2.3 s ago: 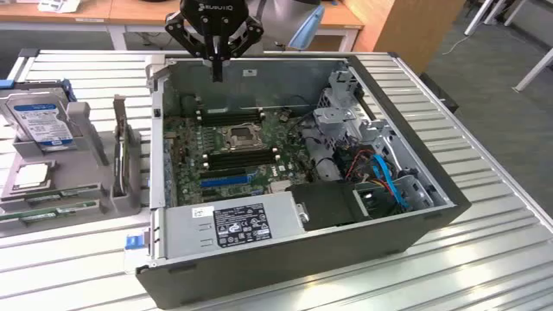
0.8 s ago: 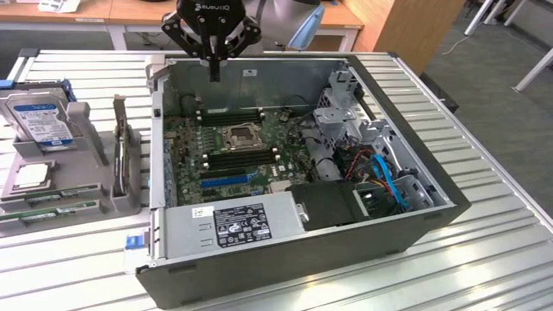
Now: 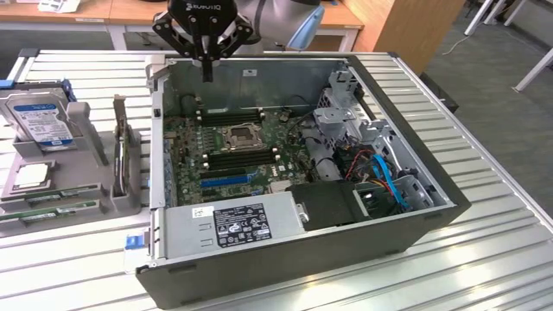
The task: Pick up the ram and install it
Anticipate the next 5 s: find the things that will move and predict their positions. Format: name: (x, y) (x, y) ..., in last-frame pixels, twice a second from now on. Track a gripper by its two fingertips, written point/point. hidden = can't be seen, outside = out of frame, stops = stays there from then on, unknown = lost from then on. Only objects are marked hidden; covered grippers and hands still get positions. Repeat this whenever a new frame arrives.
gripper: (208, 79)/(207, 79) (202, 79)/(202, 79) (197, 79)/(196, 79) (191, 79)/(191, 79) (185, 79)/(185, 79) (178, 80)/(178, 80) (170, 80)/(170, 80) (162, 80)/(162, 80) (154, 80)/(153, 80) (142, 81)/(142, 81) (131, 81)/(131, 81)

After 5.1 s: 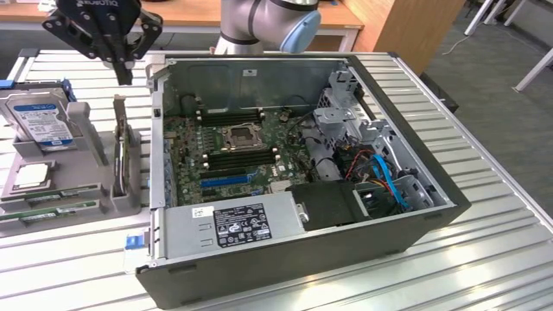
gripper: (129, 81)/(129, 81) (119, 82)/(119, 82) (107, 82)/(107, 82) (95, 82)/(95, 82) (84, 83)/(84, 83) (72, 83)/(72, 83) (61, 83)/(61, 83) (50, 84)/(50, 84) (40, 84)/(40, 84) (30, 84)/(30, 84) (21, 85)/(20, 85)

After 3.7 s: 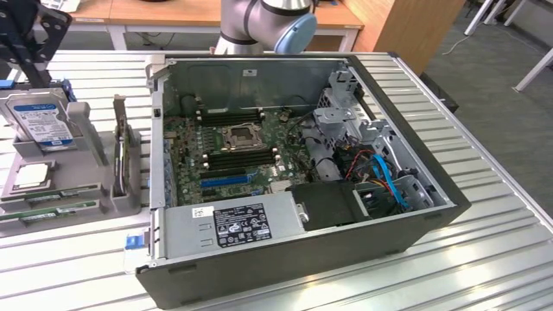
gripper: (46, 84)/(46, 84) (36, 84)/(36, 84) (27, 85)/(26, 85) (17, 85)/(17, 85) (8, 85)/(8, 85) (7, 85)/(7, 85) stops

